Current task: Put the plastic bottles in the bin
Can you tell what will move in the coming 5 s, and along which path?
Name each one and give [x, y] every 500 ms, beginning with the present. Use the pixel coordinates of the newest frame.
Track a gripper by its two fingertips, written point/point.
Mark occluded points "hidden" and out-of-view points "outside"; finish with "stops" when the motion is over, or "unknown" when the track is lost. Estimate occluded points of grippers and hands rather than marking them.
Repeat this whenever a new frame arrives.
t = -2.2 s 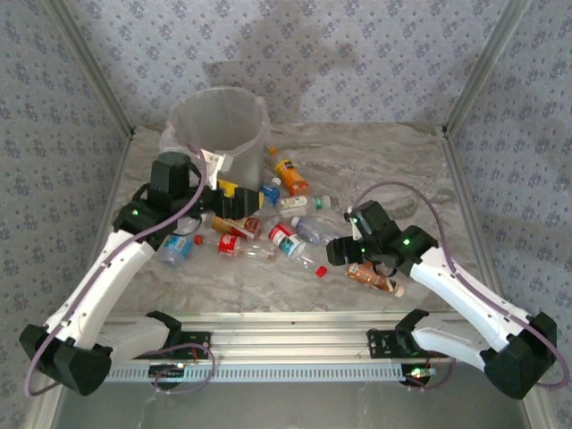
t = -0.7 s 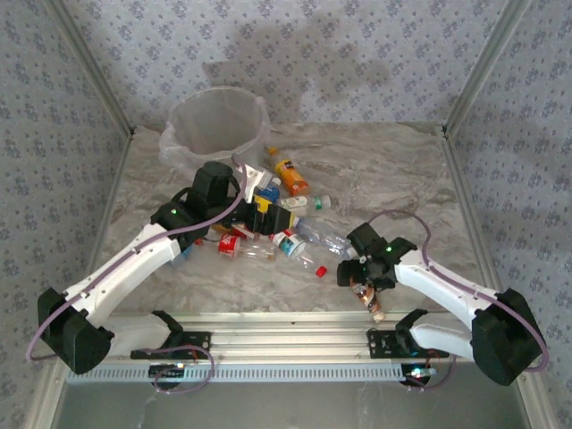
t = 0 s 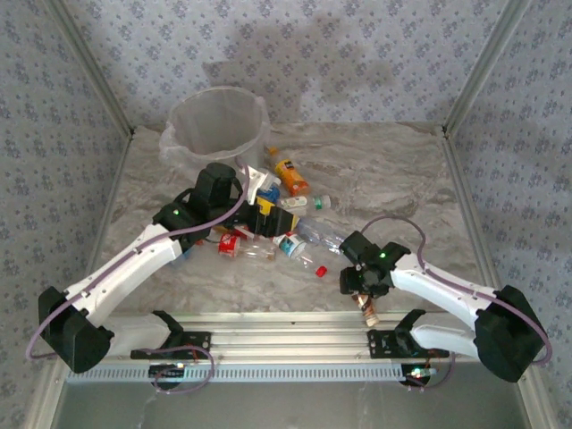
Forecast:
brown coffee bottle: [364, 299] [349, 281] [335, 237] [324, 204] [322, 196] [315, 184] [281, 147] [231, 107] [224, 110] [231, 137] hidden
robot's left gripper: [275, 209]/[295, 219] [278, 210]/[298, 217] [292, 218]/[306, 225] [307, 223]/[319, 234] [321, 222]/[326, 226] [320, 220]/[325, 223] [275, 169]/[283, 171] [224, 136]/[235, 138] [209, 135]/[221, 138] [208, 145]/[223, 150] [202, 134]/[222, 138]
robot's right gripper: [348, 288]/[369, 288] [338, 276]/[354, 276] [328, 227]/[339, 230] [320, 195]/[327, 200] [319, 190]/[324, 195] [322, 187]/[332, 195] [333, 202]/[346, 202] [335, 208]/[353, 208] [339, 210]/[360, 212] [351, 210]/[374, 219] [373, 231]/[398, 248]

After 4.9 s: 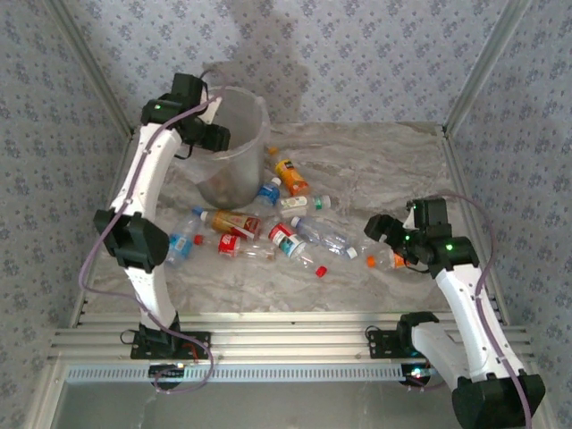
clear bottle with orange label: [396, 258] [396, 258] [396, 258] [397, 261] [399, 254] [392, 226] [359, 210] [345, 213] [342, 218] [338, 218] [333, 213]
robot's left gripper: [203, 138]/[223, 142] [204, 137]/[235, 144] [272, 196]/[291, 211] [300, 220]/[318, 235] [314, 229]/[331, 244] [325, 229]/[340, 243] [332, 224]/[348, 240] [326, 224]/[343, 237] [325, 219]/[343, 233] [326, 220]/[343, 234] [330, 222]/[341, 230]
robot's right gripper: [370, 229]/[395, 244] [397, 247]/[414, 270] [406, 251]/[416, 274] [407, 244]/[416, 268] [410, 244]/[416, 260] [409, 208]/[418, 221] [361, 187]/[371, 196] [347, 189]/[359, 197] [345, 198]/[359, 205] [337, 195]/[349, 202] [334, 191]/[349, 201]

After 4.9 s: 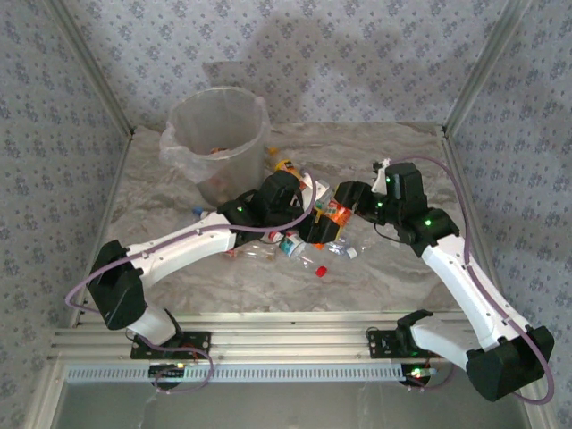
clear bottle with orange label: [336, 215] [323, 205] [267, 139] [221, 102] [219, 110] [221, 160] [222, 181] hidden hidden hidden hidden
clear bottle with white cap: [374, 241] [374, 241] [374, 241] [374, 241] [374, 241] [374, 241] [374, 241] [374, 241] [374, 241] [365, 232] [352, 220]
robot's left gripper: [329, 221]/[341, 230] [317, 209]/[328, 217] [263, 147]/[277, 152] [215, 112]/[231, 112] [212, 120]/[228, 119] [211, 124]/[234, 121] [202, 121]/[231, 119] [246, 181]/[272, 188] [263, 200]/[287, 209] [278, 204]/[302, 216] [293, 207]/[315, 218]
robot's right gripper: [336, 193]/[348, 200] [341, 188]/[361, 199] [341, 195]/[361, 197] [341, 198]/[362, 200] [343, 199]/[365, 202] [346, 203]/[371, 209] [361, 213]/[389, 228] [382, 223]/[403, 245] [379, 219]/[396, 240] [382, 219]/[394, 234] [366, 190]/[380, 200]

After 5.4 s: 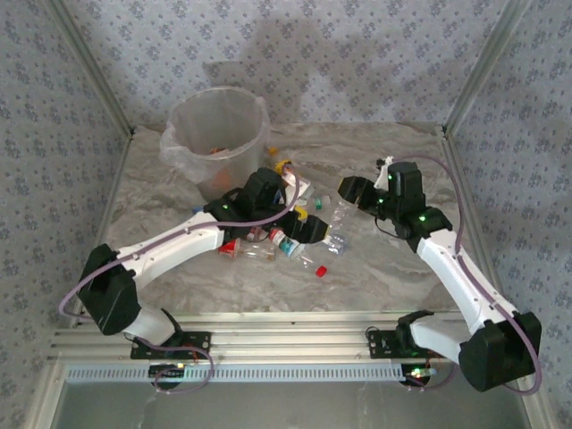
clear bottle with white cap: [342, 210] [335, 209] [331, 209] [315, 192] [286, 163] [251, 131] [227, 119] [221, 139] [217, 150] stops
robot's left gripper: [307, 216]/[328, 229] [322, 217]/[340, 229] [329, 218]/[340, 225] [319, 207]/[330, 214] [275, 160]/[289, 166] [232, 115]/[250, 119] [218, 117]/[236, 120] [220, 130]/[242, 133] [214, 121]/[240, 124] [222, 162]/[247, 167] [224, 189]/[246, 196]
robot's right gripper: [341, 186]/[354, 194] [333, 185]/[345, 193] [331, 184]/[346, 193] [332, 183]/[350, 191] [331, 195]/[347, 190] [333, 201]/[348, 189] [334, 201]/[351, 189] [332, 200]/[351, 190] [330, 199]/[351, 194] [309, 228]/[329, 222] [305, 250]/[324, 240]

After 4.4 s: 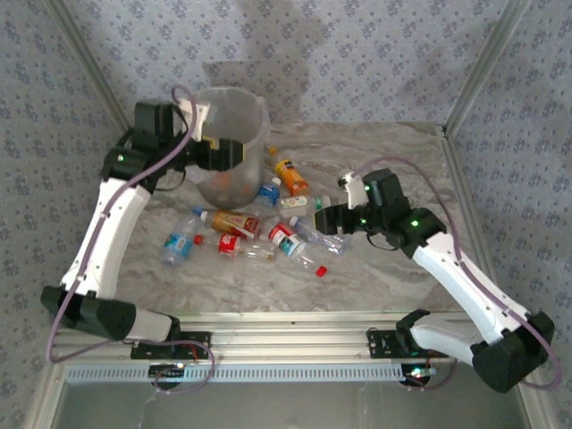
bluish unlabelled bottle: [320, 235] [320, 235] [320, 235] [319, 235] [319, 231] [320, 212] [314, 200] [307, 202] [307, 200] [272, 156] [237, 112]
robot's left gripper: [215, 144]/[242, 149] [224, 190]/[247, 197] [229, 192]/[251, 199] [243, 195]/[263, 202] [253, 198]/[273, 206] [272, 201]/[292, 206] [293, 196]/[312, 194] [303, 193]/[314, 191] [305, 191]/[313, 190] [270, 136]/[282, 137] [221, 92]/[238, 95]
robot's right gripper: [315, 219]/[335, 214] [301, 252]/[320, 241] [321, 245]/[342, 234] [321, 247]/[342, 235] [323, 248]/[336, 240] [325, 231]/[338, 226] [309, 219]/[320, 216] [303, 221]/[312, 218] [300, 220]/[315, 217] [311, 208]/[329, 198] [326, 194]/[350, 182]

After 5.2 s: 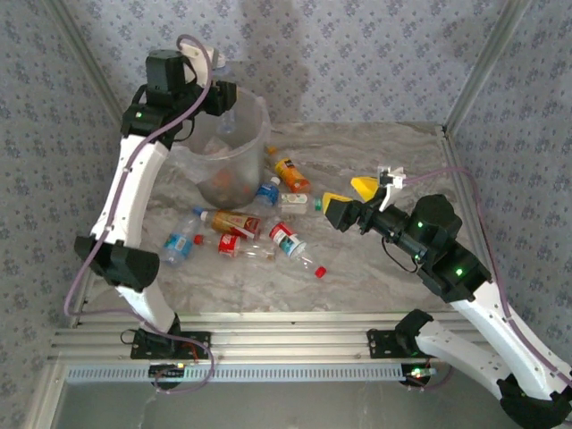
bluish unlabelled bottle: [223, 95] [219, 118] [222, 129] [230, 130] [238, 132] stops
clear bottle with green neck band: [302, 204] [302, 204] [302, 204] [302, 204] [302, 204] [302, 204] [302, 204] [302, 204] [302, 204] [305, 196] [312, 187]
robot's left gripper: [214, 84]/[232, 88] [215, 115]/[232, 122] [207, 128]/[229, 138] [198, 113]/[226, 122] [208, 152]/[239, 155] [235, 196]/[257, 199] [243, 199]/[263, 203] [246, 200]/[267, 204] [247, 201]/[268, 205] [253, 204]/[273, 207] [273, 200]/[290, 193]
robot's right gripper: [326, 195]/[352, 182] [329, 197]/[356, 185] [325, 198]/[354, 187] [323, 204]/[351, 196] [311, 223]/[337, 210] [316, 215]/[338, 197] [314, 213]/[333, 193] [306, 219]/[322, 200] [310, 233]/[322, 220] [316, 226]/[325, 218] [316, 221]/[327, 215]

